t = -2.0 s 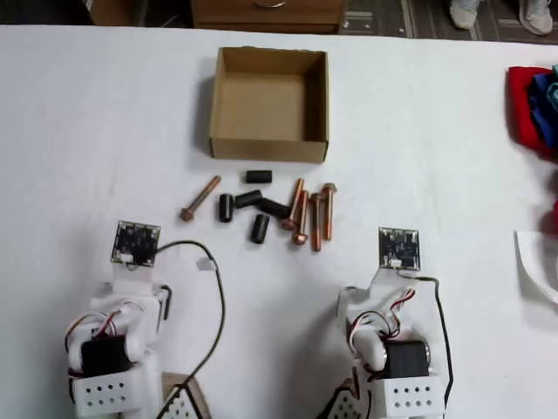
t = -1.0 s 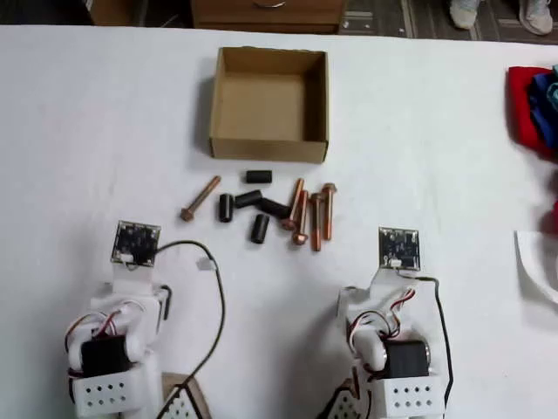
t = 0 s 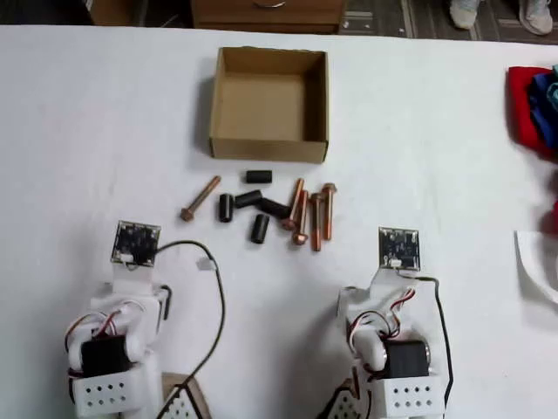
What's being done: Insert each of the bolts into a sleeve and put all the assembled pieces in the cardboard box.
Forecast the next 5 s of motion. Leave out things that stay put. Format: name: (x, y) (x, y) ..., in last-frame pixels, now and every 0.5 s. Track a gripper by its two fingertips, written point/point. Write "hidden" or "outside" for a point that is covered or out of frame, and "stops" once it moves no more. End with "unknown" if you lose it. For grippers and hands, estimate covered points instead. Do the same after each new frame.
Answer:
right gripper: (371, 295)/(376, 296) (371, 295)/(376, 296) (368, 294)/(373, 294) (359, 281)/(365, 281) (348, 250)/(355, 248) (338, 218)/(345, 216) (290, 223)/(297, 218) (258, 224)/(271, 216) (247, 224)/(273, 213) (246, 221)/(277, 211) (248, 228)/(277, 216)

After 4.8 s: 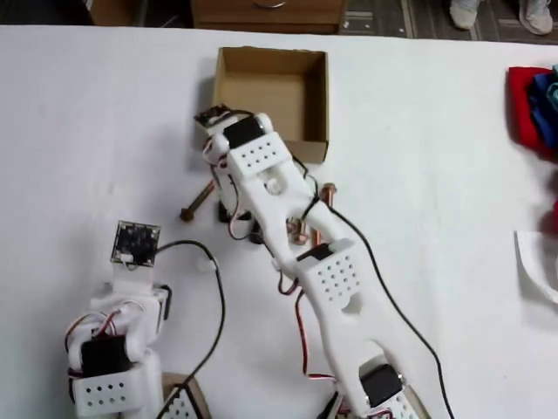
black sleeve: (260, 229) (260, 236) (261, 241) (260, 236) (259, 231) (259, 231) (261, 232) (273, 234) (280, 236) stops
copper bolt: (294, 205) (297, 209) (300, 212) (302, 215) (304, 218) (304, 218) (305, 219) (308, 222) stops
copper bolt: (302, 218) (304, 221) (306, 224) (308, 225) (309, 225) (309, 225) (310, 225) (314, 226) stops
copper bolt: (316, 221) (317, 221) (317, 221) (317, 221) (317, 221) (317, 221) (318, 221) (322, 221) (326, 220) stops
right gripper: (245, 221)/(275, 211) (253, 240)/(281, 224) (258, 253)/(286, 232) (251, 241)/(288, 223) (245, 232)/(289, 216) (243, 232)/(289, 216) (243, 234)/(289, 217) (258, 233)/(297, 219) (269, 238)/(298, 224) (274, 243)/(291, 229) (277, 241)/(291, 227)

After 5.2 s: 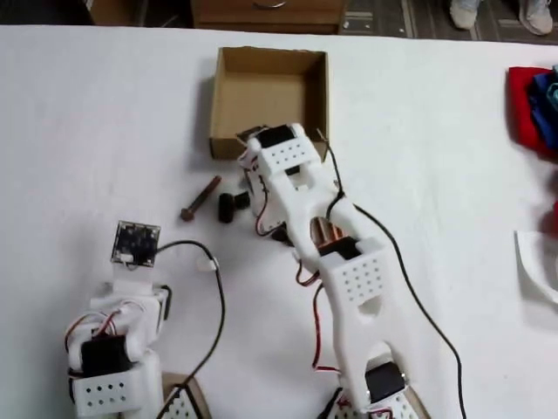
copper bolt: (200, 199) (200, 199) (200, 199) (200, 199) (200, 199) (200, 199) (200, 199) (200, 199) (198, 201) (188, 209) (196, 217)
black sleeve: (284, 232) hidden hidden hidden hidden hidden hidden hidden hidden hidden (343, 222)
left gripper: (136, 289)/(131, 288) (137, 284)/(129, 283) (137, 280)/(128, 279) (115, 247)/(93, 249) (119, 215)/(94, 214) (160, 202)/(131, 196) (195, 213)/(164, 197) (203, 222)/(180, 203) (190, 222)/(180, 211) (172, 225)/(166, 216) (168, 230)/(165, 220)
right gripper: (278, 239)/(291, 225) (291, 237)/(304, 225) (304, 235)/(317, 225) (326, 229)/(341, 222) (344, 232)/(359, 225) (345, 239)/(360, 232) (345, 242)/(359, 236) (344, 244)/(359, 237) (344, 244)/(359, 238) (342, 240)/(357, 234) (335, 219)/(351, 216)

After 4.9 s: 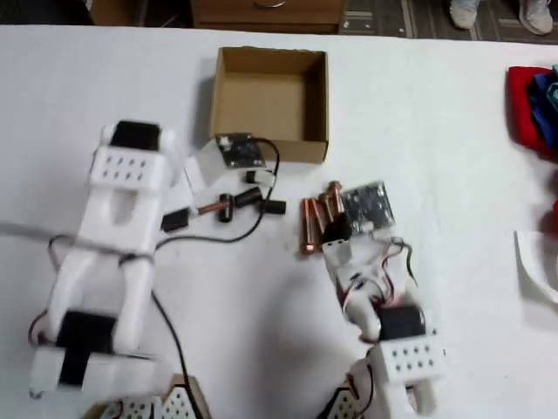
copper bolt: (196, 212) (194, 238) (189, 236) (188, 227) (188, 227) (188, 223) (189, 216) (190, 212) (190, 212) (183, 232) (178, 242)
left gripper: (168, 224)/(166, 215) (167, 251)/(163, 242) (163, 247)/(160, 238) (177, 228)/(153, 221) (189, 223)/(162, 228) (200, 228)/(165, 241) (213, 224)/(170, 244) (217, 203)/(176, 230) (208, 201)/(173, 235) (186, 221)/(167, 239) (177, 230)/(168, 233)

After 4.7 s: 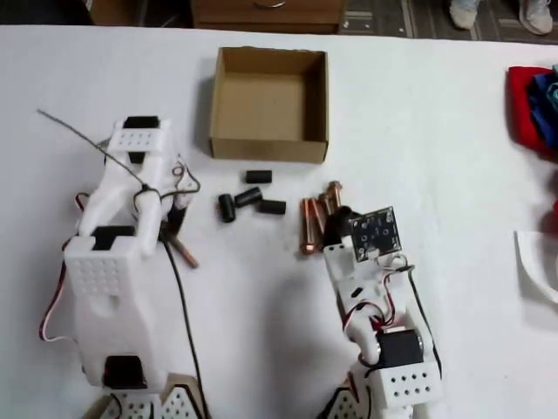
copper bolt: (178, 245) (177, 239) (177, 235) (177, 234) (177, 225) (178, 206) (179, 187) hidden (179, 155) (187, 177) hidden
left gripper: (173, 234)/(165, 240) (179, 228)/(170, 229) (184, 223)/(173, 221) (184, 227)/(173, 225) (184, 221)/(174, 218) (186, 199)/(175, 196) (187, 177)/(176, 175) (180, 172)/(168, 169) (186, 153)/(174, 151) (188, 173)/(177, 170) (175, 188)/(164, 186)
right gripper: (334, 214)/(351, 210) (334, 214)/(351, 210) (334, 214)/(351, 210) (334, 214)/(351, 210) (334, 214)/(351, 210) (334, 214)/(351, 210) (334, 214)/(351, 210) (337, 210)/(353, 210) (339, 203)/(346, 204) (367, 206)/(378, 208) (370, 191)/(383, 194)

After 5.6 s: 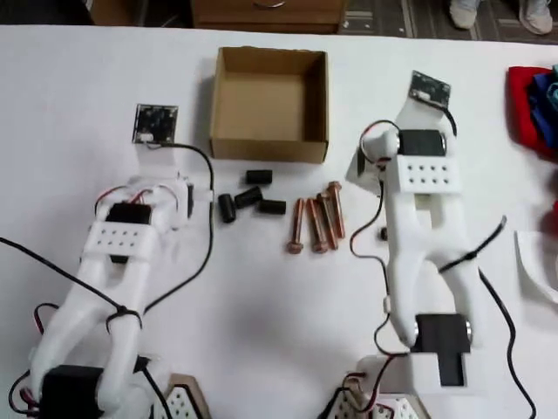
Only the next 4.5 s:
black sleeve: (394, 233) (394, 233) (394, 229) (394, 225) (393, 222) (391, 217) (392, 219) (392, 219) (377, 224) (368, 240)
right gripper: (370, 177)/(388, 182) (381, 217)/(408, 222) (379, 222)/(410, 227) (377, 224)/(409, 228) (378, 219)/(410, 223) (382, 209)/(413, 216) (382, 224)/(408, 225) (381, 225)/(406, 225) (366, 230)/(390, 225) (357, 247)/(380, 237)

